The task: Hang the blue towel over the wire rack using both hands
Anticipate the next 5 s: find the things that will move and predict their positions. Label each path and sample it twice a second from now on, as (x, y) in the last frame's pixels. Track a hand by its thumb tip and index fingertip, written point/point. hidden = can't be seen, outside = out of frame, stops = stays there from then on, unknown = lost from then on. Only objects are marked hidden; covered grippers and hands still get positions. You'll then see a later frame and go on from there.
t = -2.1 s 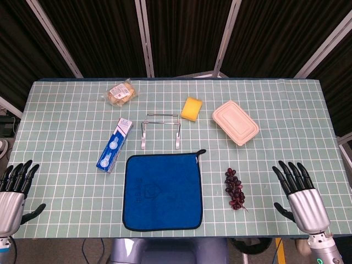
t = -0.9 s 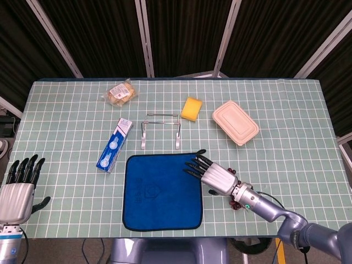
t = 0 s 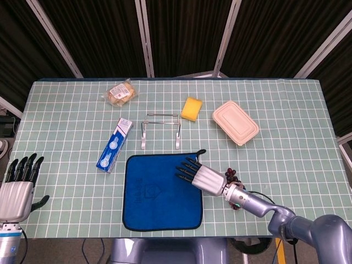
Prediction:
left hand: (48, 196)/(43, 157) (49, 196)/(45, 157) (49, 196)/(44, 157) (50, 196)/(45, 157) (76, 190)/(86, 160) (113, 180)/(120, 163) (130, 181)/(138, 166) (138, 182)/(147, 168) (142, 182)/(152, 169) (146, 183)/(156, 169) (147, 185)/(158, 169)
right hand: (198, 188)/(175, 174) (194, 188)/(172, 176) (187, 187)/(167, 177) (180, 186)/(166, 173) (179, 184)/(165, 171) stops

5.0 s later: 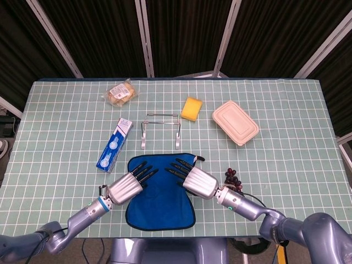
blue towel: (161, 191) (162, 183) (156, 154) (153, 130) (152, 118) (155, 124) (157, 130) (158, 131) stops
left hand: (147, 185)/(158, 169) (147, 172)/(157, 155) (139, 135)/(146, 113) (136, 104)/(139, 79) (132, 92)/(134, 67) (130, 100)/(131, 78) (128, 108)/(131, 87) (127, 111)/(129, 91) (122, 128)/(130, 97) (106, 135)/(112, 101) (74, 158)/(72, 120)
right hand: (177, 183)/(165, 169) (176, 173)/(164, 158) (170, 135)/(158, 116) (168, 102)/(160, 82) (172, 91)/(167, 71) (181, 99)/(175, 81) (188, 108)/(183, 92) (191, 109)/(186, 93) (197, 128)/(185, 97) (204, 136)/(191, 101) (244, 158)/(240, 120)

